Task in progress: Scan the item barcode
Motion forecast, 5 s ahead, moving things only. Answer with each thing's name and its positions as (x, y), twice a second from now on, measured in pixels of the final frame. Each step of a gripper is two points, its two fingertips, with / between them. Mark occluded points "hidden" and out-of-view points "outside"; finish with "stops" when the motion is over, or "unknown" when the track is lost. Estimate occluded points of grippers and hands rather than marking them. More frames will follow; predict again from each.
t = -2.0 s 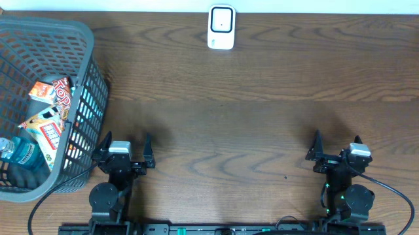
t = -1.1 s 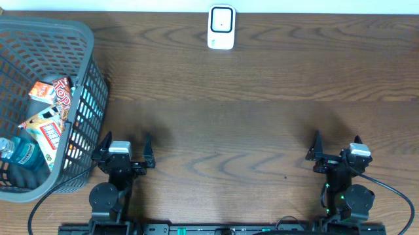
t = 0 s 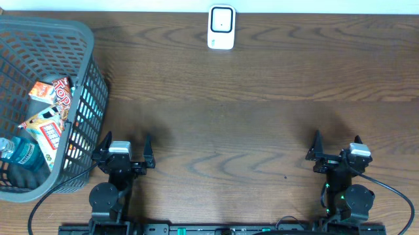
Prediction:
robot's left gripper: (113, 132)/(148, 133) (113, 132)/(148, 133) (113, 132)/(148, 133) (113, 132)/(148, 133) (113, 131)/(148, 133) (123, 115)/(160, 129) (132, 70)/(168, 84) (16, 75)/(44, 40) outside/(7, 91) outside (4, 172)/(20, 140)

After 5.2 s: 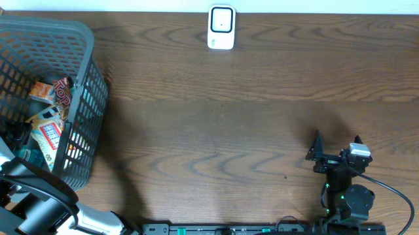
blue mouthwash bottle: (21, 152) (21, 155) (21, 157) (17, 155) (13, 119) (66, 49) (155, 78) (226, 102) (225, 102) (214, 114) (214, 114)
robot's left gripper: (7, 173)/(23, 142) (1, 177)/(16, 145) (2, 177)/(16, 145) (5, 173)/(14, 151) outside (58, 57)/(62, 37) (176, 68)/(193, 56) (217, 95)/(237, 90) (214, 96)/(234, 90) (205, 107)/(224, 103) (203, 100)/(236, 99)

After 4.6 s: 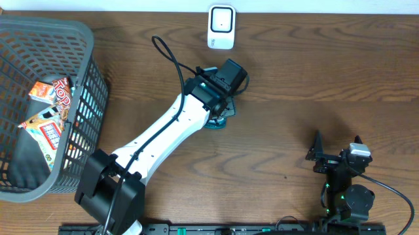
robot's left gripper: (206, 108)/(228, 104) (203, 89)/(237, 88) (77, 56)/(121, 36) outside/(16, 71) outside (4, 171)/(11, 131) (20, 181)/(25, 146) (41, 185)/(46, 153) (55, 188)/(63, 161) (55, 173)/(55, 172) (10, 154)/(10, 142)

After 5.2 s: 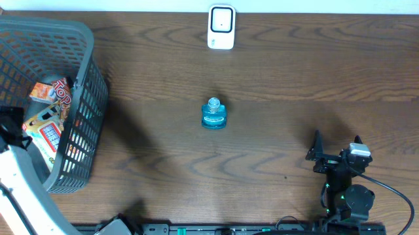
yellow and white snack bag: (51, 134) (52, 134) (52, 134) (52, 136) (51, 138) (51, 138) (48, 134) (40, 104) (92, 50) (229, 80) (270, 104)
robot's left gripper: outside/(2, 118) (29, 157)/(48, 128) (44, 156)/(59, 136) (52, 146)/(52, 146) outside (15, 153)/(33, 119) (55, 157)/(59, 151) outside (113, 46)/(114, 46) (268, 78)/(269, 78) (258, 114)/(261, 113)

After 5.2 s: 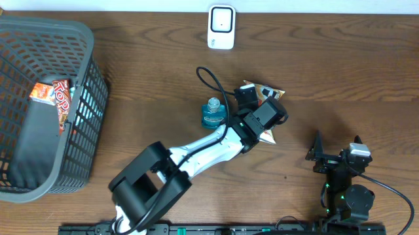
light teal wipes packet: (81, 104) (81, 104) (81, 104) (81, 104) (81, 104) (80, 106) (78, 108) (76, 110) (64, 93) (49, 72) (51, 66)
robot's left gripper: (250, 112)/(271, 107) (231, 50)/(275, 55) (3, 78)/(46, 45) (28, 101)/(56, 77) (53, 117)/(78, 98) (69, 110)/(70, 110) (54, 100)/(55, 99) (69, 126)/(90, 109) (82, 115)/(84, 114) (71, 103)/(73, 101) (63, 75)/(66, 72)

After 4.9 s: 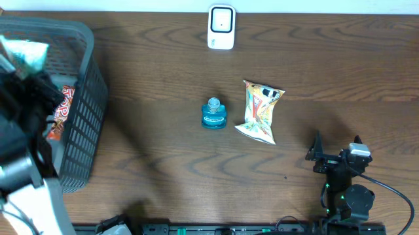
light teal wipes packet: (25, 60) (156, 92) (185, 114) (187, 118) (189, 122) (191, 125) stops
red Top candy bar: (62, 112) (62, 112) (62, 112) (62, 112) (62, 112) (62, 112) (62, 112) (62, 112) (61, 110) (54, 99) (50, 67)
robot's left gripper: (42, 75)/(46, 72) (154, 105)/(158, 104) (185, 125)/(188, 124) (180, 131)/(197, 124) (130, 83)/(162, 69) (1, 100)/(31, 66) (31, 112)/(60, 91) (51, 120)/(78, 104) (66, 112)/(67, 111) (41, 94)/(42, 93) (94, 71)/(95, 70)

